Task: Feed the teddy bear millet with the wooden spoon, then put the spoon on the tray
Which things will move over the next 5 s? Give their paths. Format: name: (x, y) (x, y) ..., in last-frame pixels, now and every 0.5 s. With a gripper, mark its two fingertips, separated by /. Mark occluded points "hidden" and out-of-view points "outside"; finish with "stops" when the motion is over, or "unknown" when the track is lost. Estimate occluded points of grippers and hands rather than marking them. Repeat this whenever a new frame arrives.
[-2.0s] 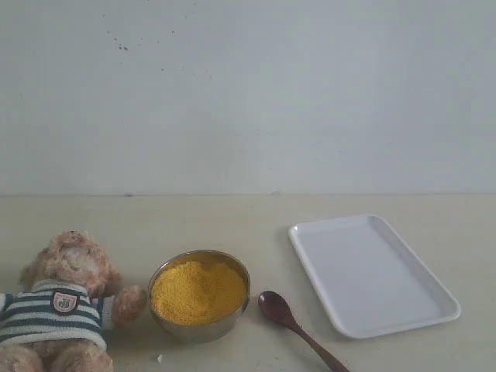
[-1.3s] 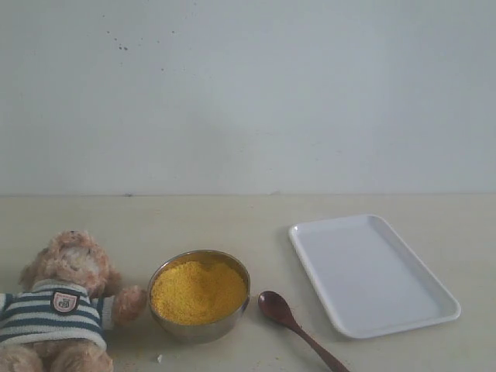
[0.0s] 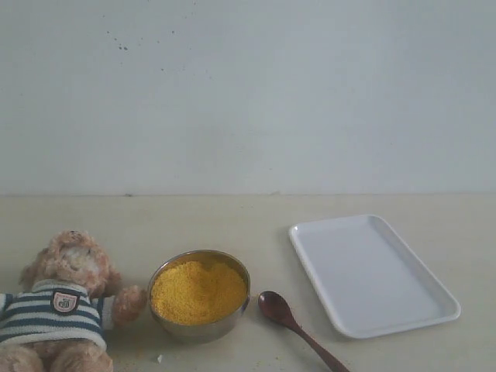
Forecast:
teddy bear in striped sweater: (62, 310) (62, 310) (62, 310) (62, 310) (62, 310) (62, 310) (65, 311) (69, 311) (65, 313) (64, 318) (62, 323)
left gripper: outside outside outside outside (10, 331)/(2, 347) (36, 319)/(19, 343) (54, 319)/(38, 340) (66, 320)/(50, 339) outside outside outside

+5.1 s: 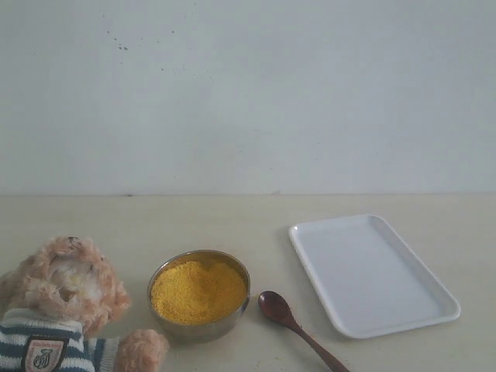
right gripper: outside outside outside outside (325, 364)/(335, 353) (307, 367)/(319, 335) (317, 370)/(327, 341) (324, 368)/(332, 350) (318, 360)/(324, 352) (287, 333)/(291, 325) (256, 307)/(258, 298)

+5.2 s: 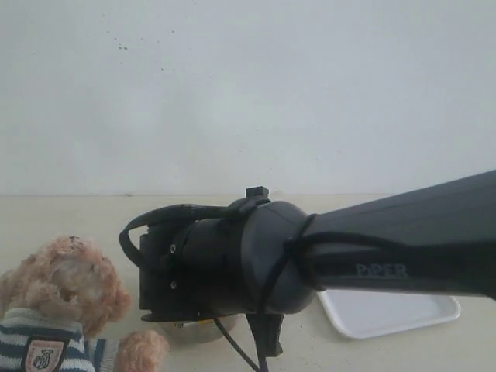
wooden spoon: hidden hidden hidden hidden (230, 303) (224, 297) (213, 291) (145, 298) (121, 296) hidden hidden
right gripper: (244, 296)/(245, 287) (229, 307)/(229, 298) (229, 310)/(231, 301) (242, 316)/(245, 307) (252, 321)/(257, 312) (251, 319)/(257, 310) (247, 315)/(253, 306) (190, 324)/(197, 314) (167, 320)/(173, 310) (164, 302)/(167, 291) (160, 290)/(161, 279)

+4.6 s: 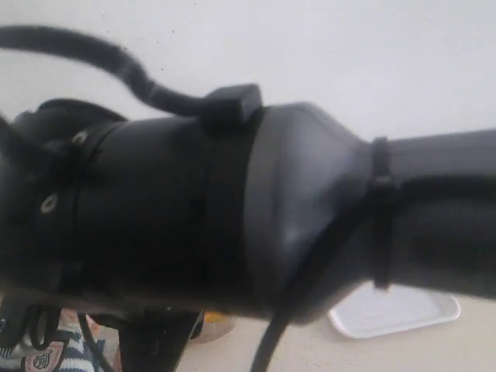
wooden spoon: hidden hidden (116, 275) (113, 261) hidden hidden hidden hidden hidden hidden hidden
right gripper: (163, 298)/(165, 288) (159, 288)/(160, 277) (165, 286)/(165, 275) (164, 273)/(164, 262) (188, 252)/(188, 241) (252, 217)/(253, 207) (241, 265)/(241, 256) (241, 284)/(240, 275) (248, 284)/(247, 274) (248, 290)/(248, 281) (248, 296)/(249, 287)

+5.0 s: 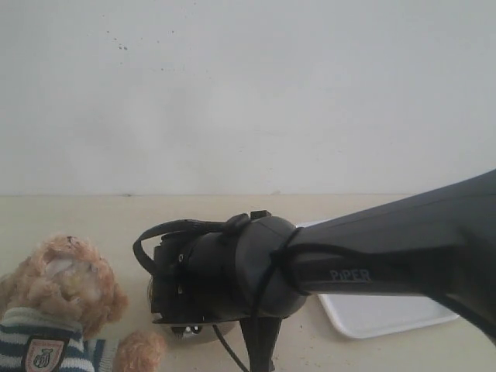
wooden spoon: hidden hidden (235, 293) (232, 296) (232, 298) (231, 300) (223, 289) (215, 296) (215, 279) (174, 293) (150, 312)
right gripper: (248, 296)/(249, 287) (255, 300)/(257, 291) (258, 304)/(261, 295) (256, 309)/(260, 300) (257, 314)/(261, 305) (259, 318)/(263, 309) (251, 306)/(256, 298) (244, 315)/(249, 306) (249, 301)/(254, 292) (217, 318)/(222, 308) (198, 336)/(203, 325)

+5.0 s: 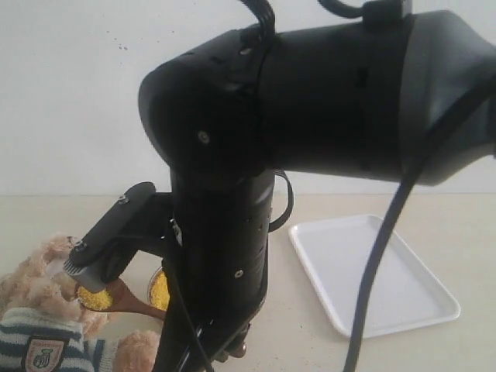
wooden spoon: (150, 312) (120, 295) (124, 298) (132, 298) hidden hidden hidden hidden hidden hidden (128, 263)
right gripper: (198, 336)/(203, 325) (171, 321)/(176, 310) (173, 320)/(177, 309) (178, 317)/(182, 306) (174, 308)/(176, 297) (171, 293)/(171, 282) (169, 286)/(169, 275) (167, 281)/(167, 271) (167, 281)/(167, 270) (169, 279)/(169, 268) (180, 271)/(180, 260)

